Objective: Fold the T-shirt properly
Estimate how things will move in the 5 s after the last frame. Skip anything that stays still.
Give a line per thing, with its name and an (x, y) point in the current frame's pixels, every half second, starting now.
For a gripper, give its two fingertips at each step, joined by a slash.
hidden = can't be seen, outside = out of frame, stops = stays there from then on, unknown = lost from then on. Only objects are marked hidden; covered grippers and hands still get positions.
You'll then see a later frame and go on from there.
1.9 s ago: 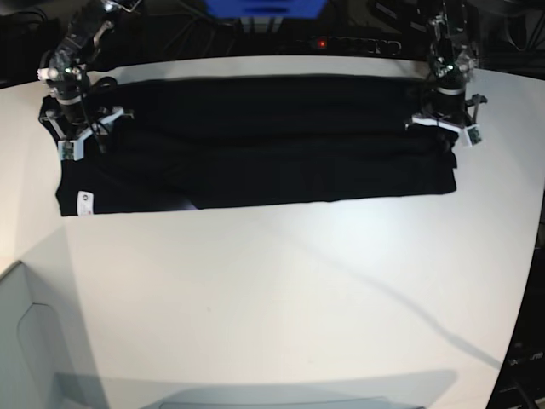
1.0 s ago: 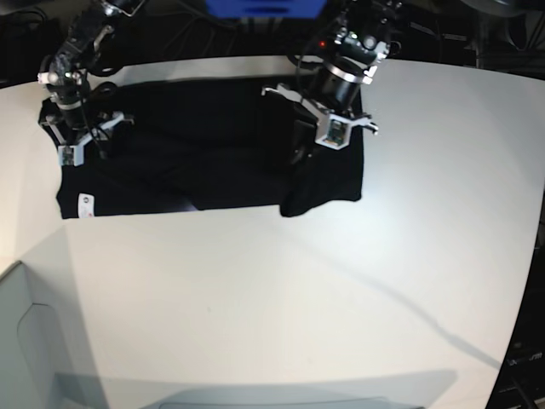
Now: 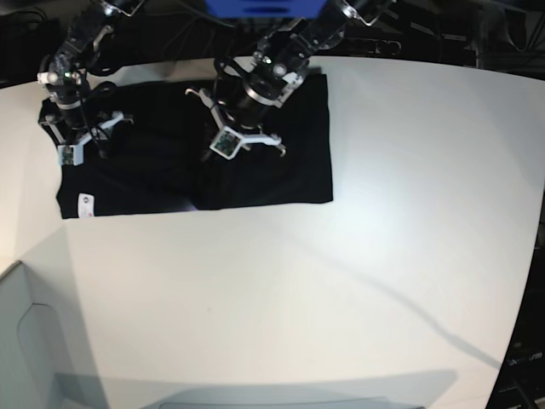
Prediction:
black T-shirt with orange print: (192, 144) (192, 144) (192, 144) (192, 144) (192, 144) (192, 144) (190, 144) (188, 144) (198, 145) (228, 148) (260, 149)
robot's left gripper: (211, 163)/(207, 161) (213, 173)/(192, 160) (303, 187)/(280, 179) (212, 141)/(194, 125) (284, 165)/(262, 153) (371, 189)/(349, 186) (375, 175)/(354, 173) (368, 174)/(348, 174) (368, 175)/(347, 174) (359, 181)/(338, 180) (364, 181)/(344, 179)
robot's right gripper: (110, 156)/(92, 156) (116, 159)/(98, 159) (116, 159)/(97, 159) (100, 177)/(80, 178) (68, 164)/(49, 161) (75, 169)/(51, 165) (85, 173)/(62, 170) (92, 170)/(79, 169) (92, 180)/(88, 180) (207, 172)/(203, 174) (304, 160)/(300, 163)

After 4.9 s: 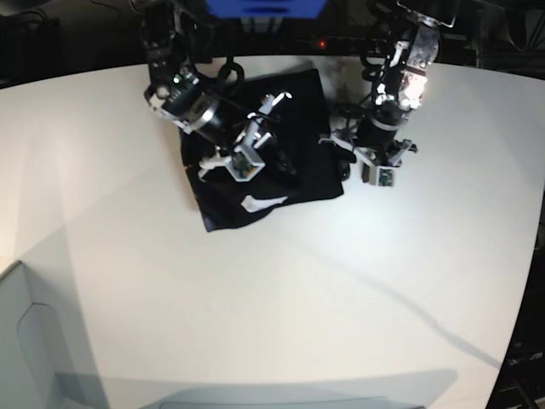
robot's left gripper: (364, 181)/(344, 179) (380, 185)/(358, 184) (436, 157)/(415, 160) (432, 154)/(412, 157) (431, 151)/(411, 153) (429, 146)/(409, 148) (432, 154)/(412, 157) (433, 158)/(412, 161) stops
robot's right gripper: (294, 167)/(290, 170) (308, 164)/(305, 167) (332, 147)/(318, 165) (299, 171)/(277, 195) (347, 152)/(330, 175) (360, 187)/(341, 215) (267, 128)/(246, 151) (282, 103)/(263, 126) (311, 71)/(299, 99) (290, 91)/(275, 116) (313, 65)/(305, 93)

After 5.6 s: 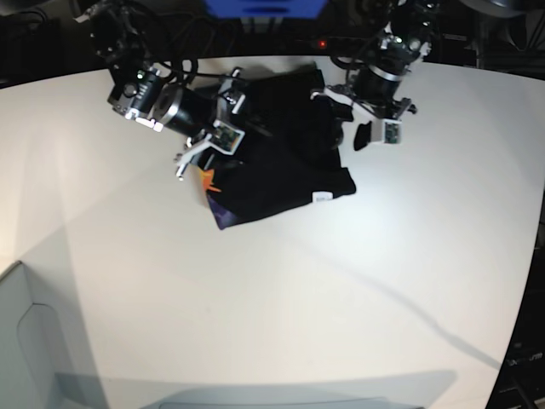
black T-shirt with orange print: (265, 147) (260, 147) (255, 148) stops
robot's left gripper: (358, 150)/(336, 148) (339, 162)/(318, 161) (324, 156)/(303, 155) (308, 167)/(304, 167) (317, 176)/(313, 175) (333, 157)/(308, 155) (300, 150)/(275, 146) (324, 113)/(300, 106) (307, 142)/(282, 137) (284, 136)/(259, 129) (295, 131)/(271, 123)
robot's right gripper: (269, 130)/(254, 158) (238, 144)/(220, 169) (242, 144)/(223, 168) (241, 138)/(223, 163) stops

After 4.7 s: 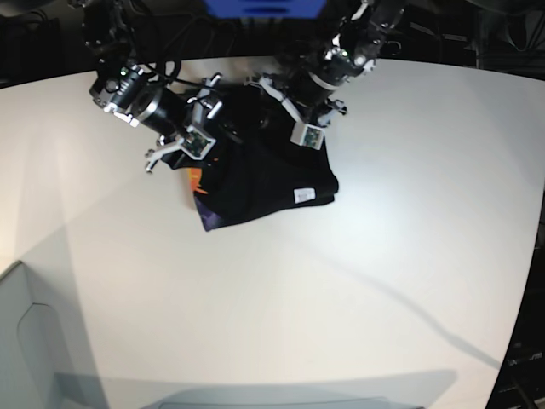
black T-shirt with orange print: (254, 152) (254, 152) (254, 152) (254, 152) (254, 152) (254, 152) (256, 151) (270, 145) (287, 136) stops
robot's left gripper: (282, 133)/(258, 126) (327, 130)/(302, 124) (369, 108)/(345, 106) (337, 149)/(313, 149) (287, 142)/(262, 136) (274, 129)/(250, 122) (269, 121)/(267, 120) (306, 116)/(304, 115) (348, 125)/(346, 125) (369, 129)/(363, 130) (381, 132)/(349, 139)
robot's right gripper: (241, 138)/(223, 162) (241, 138)/(223, 162) (241, 139)/(223, 163) (247, 140)/(227, 164) (232, 148)/(211, 171) stops

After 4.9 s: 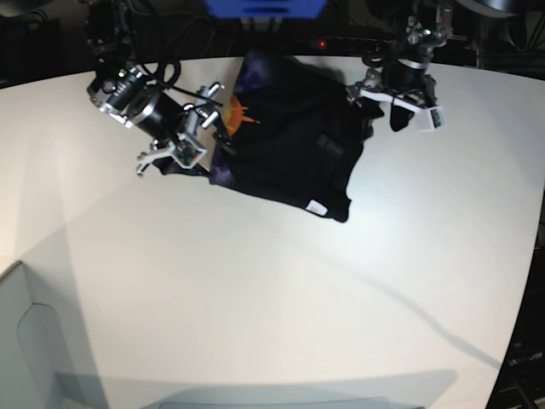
black T-shirt with orange print: (290, 136) (290, 136) (290, 136) (290, 136) (292, 137) (303, 141) (313, 144) (318, 145) (298, 151) (251, 171) (211, 175)
robot's left gripper: (394, 131)/(362, 139) (346, 137)/(310, 136) (461, 130)/(429, 141) (345, 140)/(307, 137) (366, 132)/(326, 121) (436, 157)/(397, 157) (429, 184)/(390, 189) (390, 202)/(354, 205) (343, 201)/(322, 198) (270, 233)/(257, 225) (191, 227)/(183, 214)
robot's right gripper: (235, 149)/(214, 172) (233, 151)/(212, 173) (232, 151)/(212, 174) (233, 159)/(212, 182) (232, 159)/(212, 181) (232, 159)/(212, 181) (231, 161)/(211, 183) (231, 161)/(210, 183) (230, 162)/(209, 183) (128, 219)/(101, 227) (104, 208)/(78, 212)

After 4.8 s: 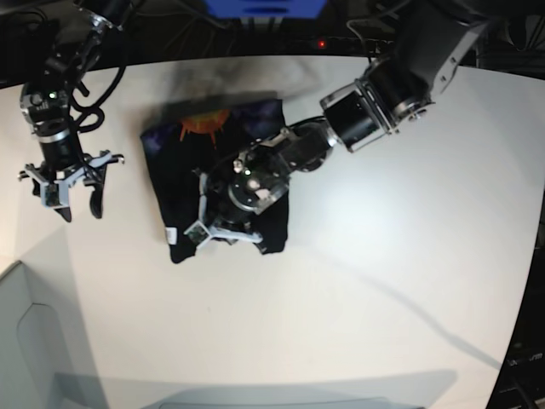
black T-shirt with orange print: (219, 178) (198, 170) (198, 170) (198, 170) (197, 168) (195, 167) (190, 164) (186, 162) stops
robot's left gripper: (214, 236)/(204, 225) (183, 235)/(175, 221) (214, 299)/(184, 271) (445, 229)/(411, 232) (454, 196)/(421, 202) (309, 147)/(278, 145) (268, 131)/(237, 123) (280, 125)/(249, 115) (391, 120)/(362, 118) (428, 14)/(428, 14) outside
robot's right gripper: (103, 216)/(76, 220) (104, 208)/(77, 211) (107, 204)/(84, 207) (145, 162)/(143, 163) (139, 134)/(138, 134) (150, 134)/(148, 134) (155, 117)/(154, 117) (137, 120)/(135, 120) (73, 78)/(71, 78) outside (191, 12)/(190, 12)

